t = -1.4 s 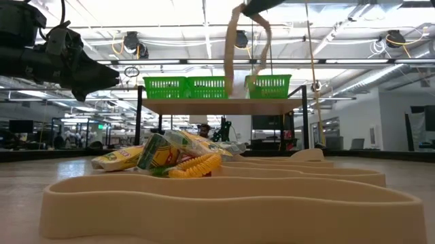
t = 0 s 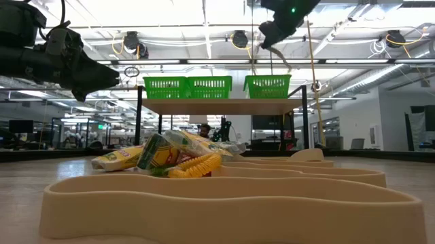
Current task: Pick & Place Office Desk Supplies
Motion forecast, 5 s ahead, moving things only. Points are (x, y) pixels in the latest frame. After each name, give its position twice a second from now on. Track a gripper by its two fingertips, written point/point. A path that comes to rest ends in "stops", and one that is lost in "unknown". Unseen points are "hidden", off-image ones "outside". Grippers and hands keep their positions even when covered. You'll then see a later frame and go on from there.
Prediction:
tan rubber band: (271, 68) (270, 69) (269, 70) (268, 71) (268, 78) (268, 85) (268, 89) stops
robot's right gripper: (265, 48)/(265, 47) (264, 64)/(264, 64) (260, 55)/(266, 54) (255, 51)/(264, 53) (257, 56)/(266, 58) (268, 57)/(281, 60) (270, 56)/(282, 60) (279, 54)/(290, 59) (286, 69)/(295, 73) (265, 64)/(272, 70) (264, 54)/(271, 59)

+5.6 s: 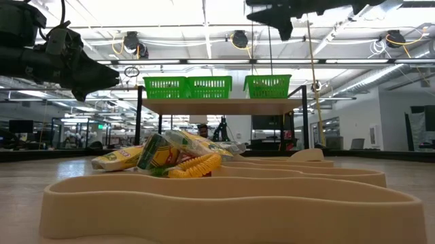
tan rubber band: (231, 211) (231, 211) (231, 211) (242, 207) (261, 201) (265, 198) (248, 105) (272, 119) (291, 146) (302, 156) (302, 156)
tan rubber band: (296, 175) (296, 175) (296, 175) (300, 173) (307, 169) (304, 170) (281, 121) (266, 127) (278, 148) (284, 152) (284, 152)
yellow spiral coil band: (196, 167) (196, 167) (196, 167) (197, 170) (200, 174) stops
robot's right gripper: (249, 3)/(249, 16) outside/(234, 10) outside (326, 55)/(263, 92) (386, 200)/(306, 175) (322, 165)/(298, 157) (261, 53)/(261, 54) (262, 70)/(262, 70) (263, 102)/(266, 105) (269, 92)/(270, 101) (329, 122)/(320, 125)

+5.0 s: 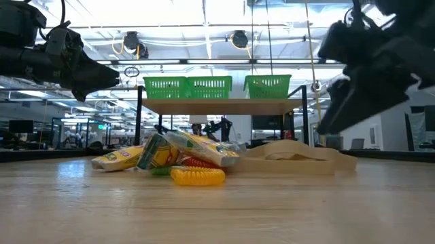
tan rubber band: (302, 156) (300, 156) (329, 114) (291, 65) (260, 41) (263, 55) (265, 69) (267, 80) stops
tan rubber band: (284, 152) (284, 152) (290, 156) (290, 158) stops
robot's right gripper: (329, 122)/(320, 125) (348, 160)/(338, 158) (351, 94)/(350, 95) outside outside (257, 23)/(257, 23) (258, 52)/(258, 52) (263, 70)/(263, 70) (260, 74)/(262, 74) (257, 66)/(266, 67) (255, 65)/(264, 67)

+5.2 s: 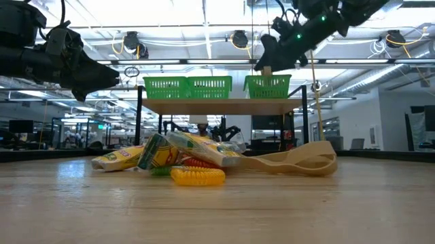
tan rubber band: (267, 80) (268, 76) (263, 80) (258, 83) stops
robot's right gripper: (257, 69)/(267, 71) (263, 58)/(273, 62) (260, 60)/(269, 62) (244, 48)/(251, 57) (233, 10)/(234, 28) (257, 91)/(261, 96) (271, 166)/(279, 162) (283, 148)/(289, 143) (280, 151)/(289, 149) (281, 158)/(295, 159) (271, 141)/(286, 149)

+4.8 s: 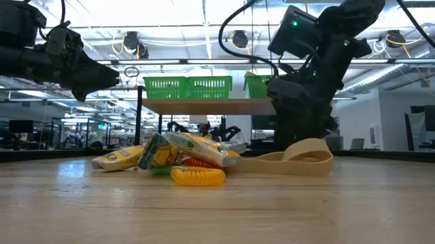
tan rubber band: (290, 156) (290, 156) (290, 156) (290, 156) (290, 156) (290, 156) (290, 156) (285, 150) (262, 124) (262, 70) (263, 47)
robot's right gripper: (279, 146)/(294, 153) (273, 161)/(288, 163) (281, 161)/(292, 161) (294, 144)/(302, 143) (286, 145)/(299, 149) (282, 154)/(297, 162) (285, 165)/(296, 166) (283, 159)/(284, 159) (238, 105)/(238, 105) (239, 41)/(239, 41) (259, 32)/(259, 32)

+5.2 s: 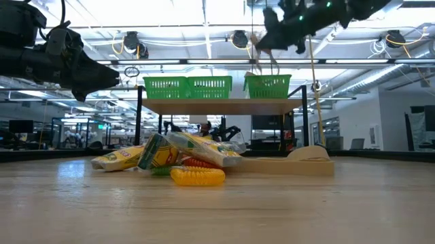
tan rubber band: (264, 57) (266, 76) (267, 84) stops
tan rubber band: (281, 164) (281, 164) (281, 164) (281, 164) (281, 164) (281, 164) (281, 164) (281, 164) (282, 164) (286, 162) (290, 160)
robot's right gripper: (259, 47)/(259, 47) (261, 74)/(262, 74) (263, 77)/(265, 77) (256, 67)/(264, 69) (249, 59)/(256, 63) (237, 1)/(235, 15) outside (281, 67)/(280, 75) (322, 136)/(318, 144) (320, 152)/(319, 155) (329, 158)/(328, 159)

